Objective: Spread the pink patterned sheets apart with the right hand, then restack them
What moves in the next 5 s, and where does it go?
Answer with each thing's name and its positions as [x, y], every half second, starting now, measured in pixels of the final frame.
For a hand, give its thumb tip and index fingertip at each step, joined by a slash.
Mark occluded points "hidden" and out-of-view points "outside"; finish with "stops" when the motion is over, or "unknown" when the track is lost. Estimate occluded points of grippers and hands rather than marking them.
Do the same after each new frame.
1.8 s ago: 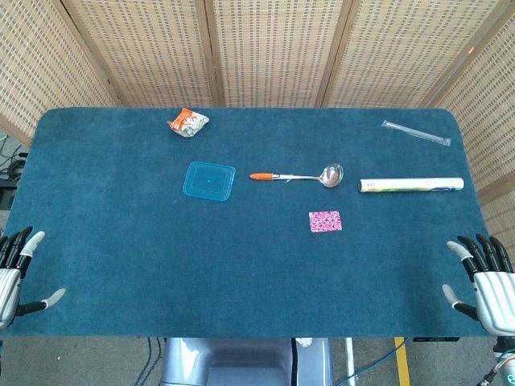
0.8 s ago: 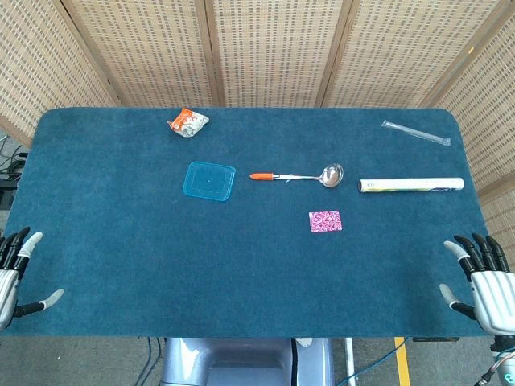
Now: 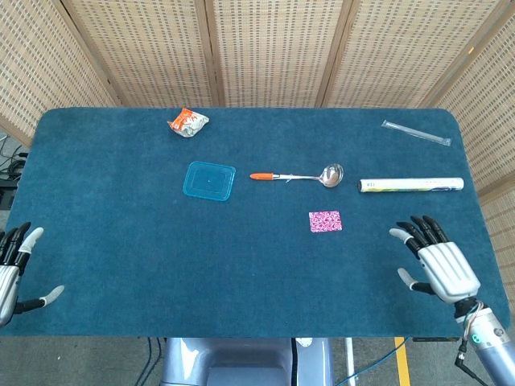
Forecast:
left robot hand: [63, 287]/[42, 229] [66, 283]/[45, 225] [67, 279]/[46, 220] [67, 276]/[47, 218] [68, 277]/[48, 219] [68, 277]/[49, 220] [64, 278]/[44, 220] stops
right robot hand: [400, 270]/[391, 231] [372, 260]/[358, 224] [350, 254]/[335, 220] [339, 258]/[325, 218] [337, 261]/[324, 214] [339, 267]/[324, 220] [334, 266]/[319, 224] [334, 264]/[320, 223] [335, 262]/[321, 222] [339, 264]/[325, 224] [346, 268]/[333, 228]

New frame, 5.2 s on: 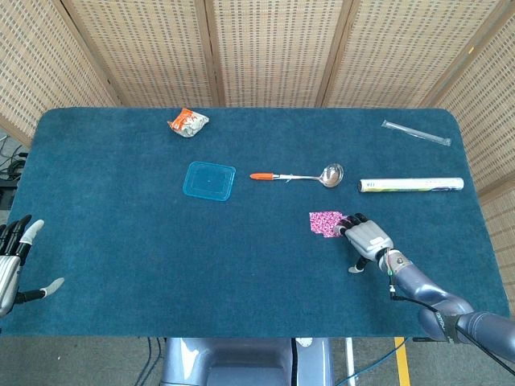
pink patterned sheet: [338, 226] [347, 235] [352, 245] stops
pink patterned sheet: [328, 223] [330, 224] [330, 224] [330, 224] [330, 224] [330, 223] [331, 222] [334, 220] [336, 220] stops
right robot hand: [349, 270]/[336, 230] [359, 278]/[344, 238] [367, 289]/[352, 248] [353, 279]/[337, 238] [343, 273]/[326, 233] [344, 270]/[328, 230] [345, 267]/[329, 228] [352, 263]/[336, 225] [359, 261]/[345, 221] [350, 260]/[336, 221] [352, 261]/[337, 223]

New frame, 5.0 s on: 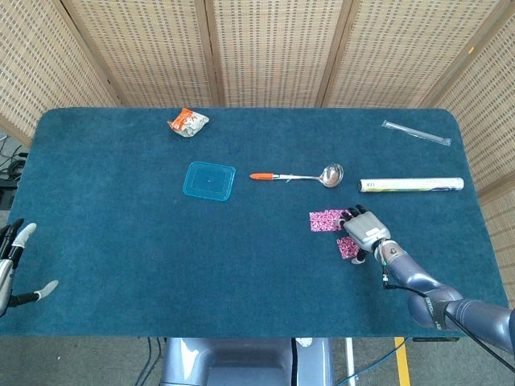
pink patterned sheet: [340, 220] [353, 217] [359, 216] stops
right robot hand: [352, 261]/[337, 223] [363, 259]/[351, 221] [367, 256]/[357, 218] [353, 245]/[341, 209] [340, 238]/[330, 206] [335, 235]/[325, 204] stops

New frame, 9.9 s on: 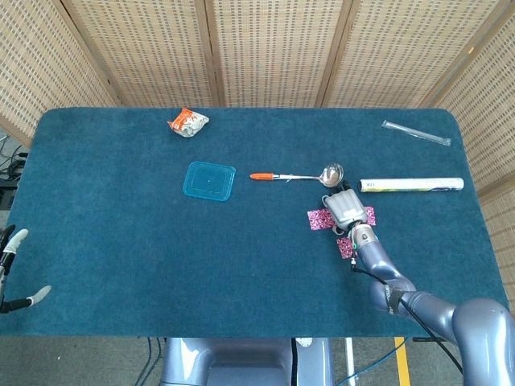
pink patterned sheet: [323, 219] [323, 219] [323, 219] [323, 219] [324, 219] [325, 220] [330, 221] [339, 227] [349, 237] [353, 243] [355, 244]
right robot hand: [333, 228]/[326, 206] [333, 228]/[325, 207] [333, 228]/[325, 207] [333, 228]/[325, 207] [333, 229]/[326, 208] [335, 229]/[328, 209] [340, 230]/[333, 211] [349, 236]/[342, 216] [359, 246]/[352, 225] [364, 251]/[356, 231] [367, 253]/[358, 231]

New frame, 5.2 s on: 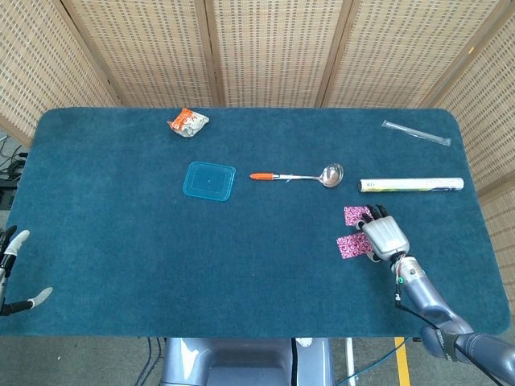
right robot hand: [368, 254]/[359, 230] [360, 238]/[353, 212] [359, 230]/[352, 203] [360, 229]/[355, 202] [360, 229]/[356, 202] [363, 229]/[359, 203] stops

